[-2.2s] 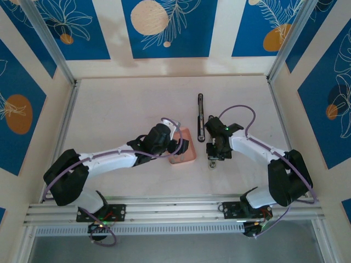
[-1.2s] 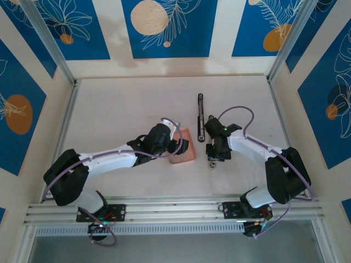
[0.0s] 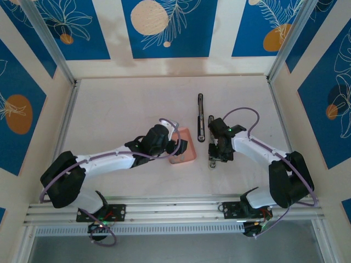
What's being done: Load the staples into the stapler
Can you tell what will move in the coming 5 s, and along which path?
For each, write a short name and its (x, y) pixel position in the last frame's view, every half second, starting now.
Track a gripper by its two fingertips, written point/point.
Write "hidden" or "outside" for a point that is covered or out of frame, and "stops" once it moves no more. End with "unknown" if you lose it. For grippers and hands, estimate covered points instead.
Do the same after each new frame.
pink staple tray: (180, 146) (180, 146) (180, 146) (179, 145) (178, 142) (174, 136) (171, 129) (169, 125) stops
robot's left gripper: (172, 137)/(186, 142) (172, 137)/(186, 142) (164, 142)/(178, 146) (152, 148)/(167, 150) (147, 147)/(163, 149) (139, 144)/(155, 144) (145, 138)/(162, 139) (157, 132)/(173, 133) (161, 129)/(176, 131) stops
robot's right gripper: (213, 159)/(218, 160) (214, 161)/(218, 161) (207, 155)/(215, 157) (187, 167)/(195, 169) (178, 158)/(187, 162) (168, 139)/(176, 142) (178, 125)/(186, 128) (206, 122)/(215, 124) (207, 127)/(216, 128) stops

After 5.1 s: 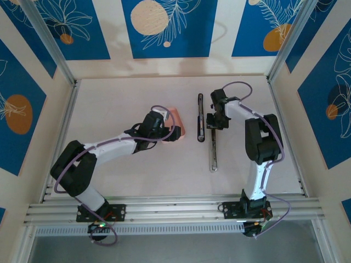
grey stapler: (213, 144) (214, 146) (212, 152) (205, 153) (199, 156) (196, 158) (193, 162) (192, 164) (191, 165) (189, 165) (186, 166)
strip of staples: (214, 161) (217, 164) (216, 169) (213, 167) (211, 165) (209, 166) (207, 169) (206, 170) (205, 170) (203, 170) (200, 171)
robot's left gripper: (163, 129)/(178, 130) (162, 129)/(177, 131) (159, 131)/(174, 132) (161, 130)/(174, 134) (170, 132)/(177, 144) (172, 140)/(175, 152) (174, 143)/(177, 154) (177, 145)/(179, 155) (179, 149)/(179, 155) (179, 150)/(179, 155) (177, 152)/(177, 157)
robot's right gripper: (210, 127)/(214, 128) (210, 128)/(214, 128) (204, 133)/(207, 132) (192, 137)/(194, 135) (185, 143)/(187, 140) (181, 150)/(182, 146) (179, 156)/(179, 152) (178, 158)/(178, 154) (177, 159)/(177, 155) (177, 159)/(177, 154) (185, 149)/(188, 136)

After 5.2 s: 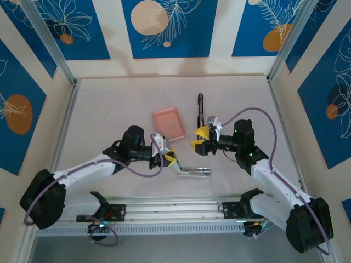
grey stapler: (185, 167) (180, 168) (175, 169) (173, 170) (172, 171) (172, 170) (172, 170) (169, 171) (170, 172) stops
strip of staples: (200, 171) (193, 171) (186, 171) (183, 172) (182, 173) (182, 173) (182, 172) (178, 174) (179, 175) (179, 175) hidden
robot's left gripper: (175, 155)/(176, 159) (169, 156)/(170, 161) (165, 158)/(166, 163) (164, 159)/(165, 164) (164, 160)/(164, 165) (164, 160)/(164, 165) (164, 160)/(164, 165) (162, 162)/(162, 167) (165, 162)/(165, 167) (169, 162)/(168, 167) (180, 166)/(180, 171)
robot's right gripper: (190, 143)/(195, 132) (193, 129)/(199, 129) (189, 146)/(195, 150) (187, 163)/(192, 166) (186, 169)/(190, 171) (186, 167)/(192, 171) (186, 170)/(192, 173) (190, 167)/(196, 171) (188, 169)/(193, 173) (186, 174)/(188, 176) (185, 173)/(187, 175)

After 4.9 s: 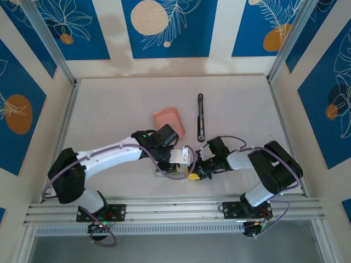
grey stapler: (172, 172) (173, 173) (173, 172) (173, 172) (162, 169) (144, 164) (136, 161) stops
robot's left gripper: (177, 165)/(177, 170) (184, 168)/(184, 172) (186, 168)/(186, 173) (186, 170)/(186, 174) (175, 166)/(176, 170) (145, 148)/(148, 150) (132, 149)/(142, 149) (124, 134)/(138, 133) (119, 145)/(133, 142) (118, 142)/(132, 140) (117, 140)/(132, 138)
robot's right gripper: (186, 174)/(187, 176) (186, 171)/(188, 173) (196, 167)/(199, 170) (200, 170)/(203, 174) (199, 167)/(203, 170) (196, 165)/(200, 168) (196, 163)/(200, 166) (196, 146)/(204, 149) (200, 116)/(210, 116) (196, 104)/(205, 104) (196, 106)/(200, 106)

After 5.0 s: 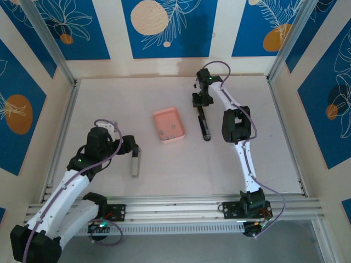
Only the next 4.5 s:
black stapler: (202, 117) (202, 123) (202, 133) (198, 146) (192, 156) (187, 159) (182, 161) (175, 161) (172, 162) (172, 162)
robot's left gripper: (117, 140)/(132, 138) (119, 139)/(133, 138) (129, 134)/(140, 136) (142, 130)/(149, 135) (161, 140)/(164, 151) (171, 150)/(170, 158) (168, 153)/(168, 158) (162, 151)/(162, 156) (159, 154)/(159, 159) (160, 154)/(160, 159)
robot's right gripper: (196, 106)/(200, 106) (198, 111)/(201, 111) (196, 117)/(199, 116) (188, 133)/(190, 130) (177, 153)/(178, 149) (173, 160)/(173, 155) (173, 159)/(175, 150) (191, 155)/(196, 156) (195, 162)/(199, 166) (190, 165)/(193, 168)

